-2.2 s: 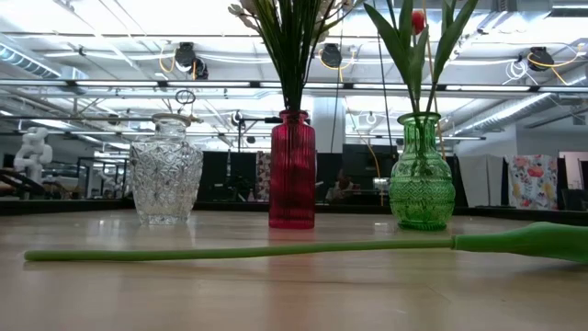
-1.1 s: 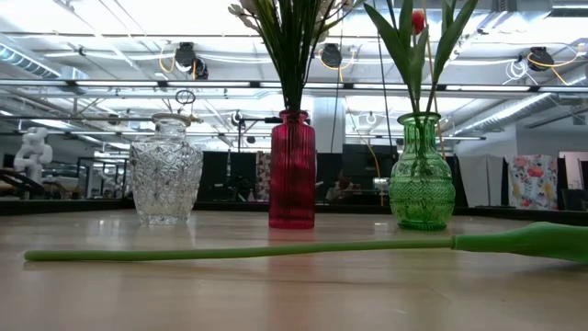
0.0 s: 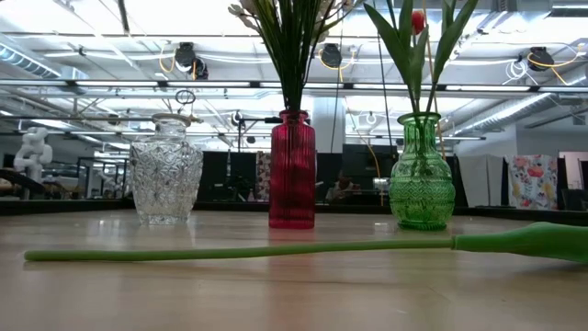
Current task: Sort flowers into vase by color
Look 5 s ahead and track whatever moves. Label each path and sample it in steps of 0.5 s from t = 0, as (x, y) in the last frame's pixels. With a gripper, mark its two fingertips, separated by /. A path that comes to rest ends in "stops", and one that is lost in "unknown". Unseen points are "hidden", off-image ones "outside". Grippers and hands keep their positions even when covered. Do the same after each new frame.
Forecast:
tulip with dark green leaves: (122, 15) (126, 34) (143, 44) (155, 52) (158, 58) (151, 63) (150, 66) stops
robot's left gripper: outside outside outside outside outside (157, 27)/(157, 27) (157, 33)/(158, 30) (157, 42)/(161, 33) (136, 26)/(131, 6) (55, 38)/outside outside

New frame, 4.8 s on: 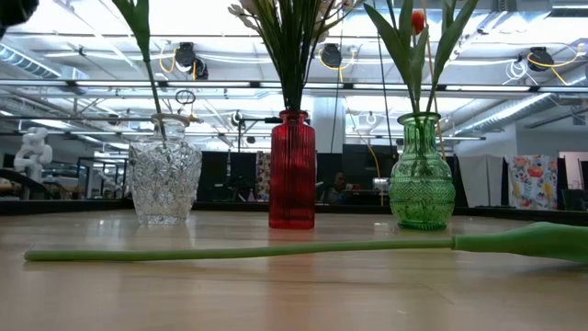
blue and white tulip: hidden hidden hidden hidden (13, 224) (14, 223) (14, 222) (15, 221) (26, 216) (54, 209) (72, 165)
robot's left gripper: outside outside outside outside (3, 203)/(16, 192) outside/(1, 217) outside/(17, 222) outside/(39, 219) outside/(31, 228) (9, 234)/(12, 233) outside

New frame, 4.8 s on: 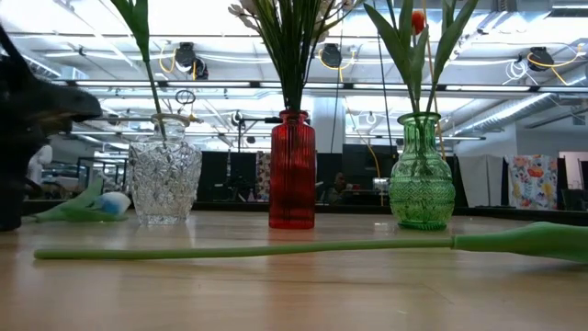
clear cut-glass vase: (165, 170) (178, 170) stops
tulip with dark green leaves: (150, 70) (172, 70) (192, 70) stops
blue and white tulip: (68, 208) (79, 102) (115, 12) hidden hidden hidden hidden hidden hidden hidden hidden
robot's left gripper: (10, 226)/(11, 226) outside outside outside stops
robot's right gripper: outside outside outside outside (155, 19)/(198, 42) (160, 78)/(162, 79) (183, 129)/(183, 129) (194, 138)/(194, 138) (192, 139)/(192, 139) (196, 143)/(196, 143) (192, 151)/(192, 151)

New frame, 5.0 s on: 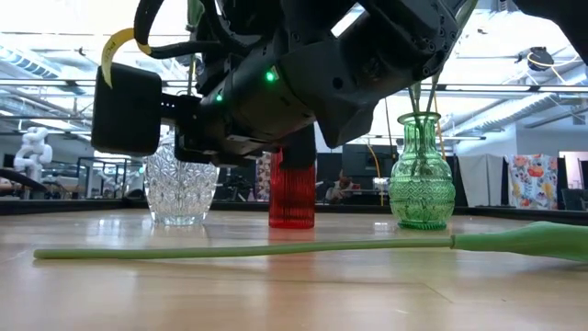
blue and white tulip: hidden hidden hidden hidden (146, 2) (175, 31) (188, 53) (189, 63) (181, 66) (166, 68) (160, 69)
robot's left gripper: outside outside outside outside outside outside (189, 1)/(189, 1) (194, 38)/(194, 37) (186, 45)/(190, 32) (169, 45)/(172, 27) (165, 49)/(159, 7)
robot's right gripper: (192, 151)/(192, 151) (187, 148)/(187, 148) (170, 139)/(170, 139) outside outside outside outside outside outside outside outside

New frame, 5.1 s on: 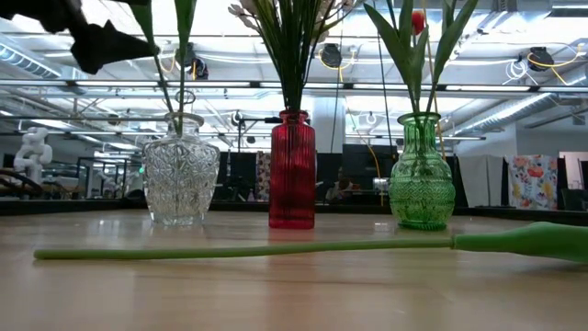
robot's left gripper: (161, 47)/outside (129, 78)/(111, 29) (121, 101)/(109, 84) (129, 140)/(132, 125) (136, 154)/(132, 143) (159, 165)/(160, 163) (174, 175)/(177, 175) (182, 174)/(186, 173) (140, 183)/(132, 178) (123, 176)/(121, 176) (142, 170)/(142, 171)

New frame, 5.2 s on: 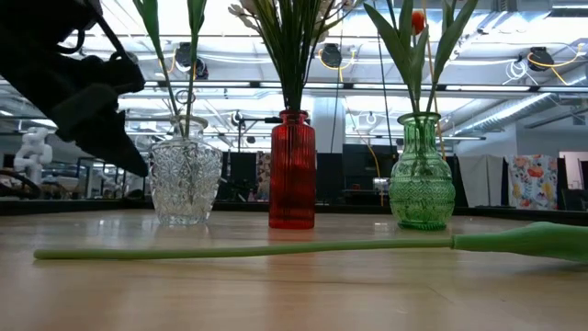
robot's left gripper: (145, 171)/(147, 172) (145, 173)/(145, 171) (132, 177)/(123, 179) (150, 176)/(129, 183) (157, 166)/(131, 170) (168, 155)/(140, 148) (176, 148)/(148, 139) (183, 138)/(155, 124) (190, 140)/(164, 127) (190, 150)/(164, 139) (189, 155)/(163, 145)

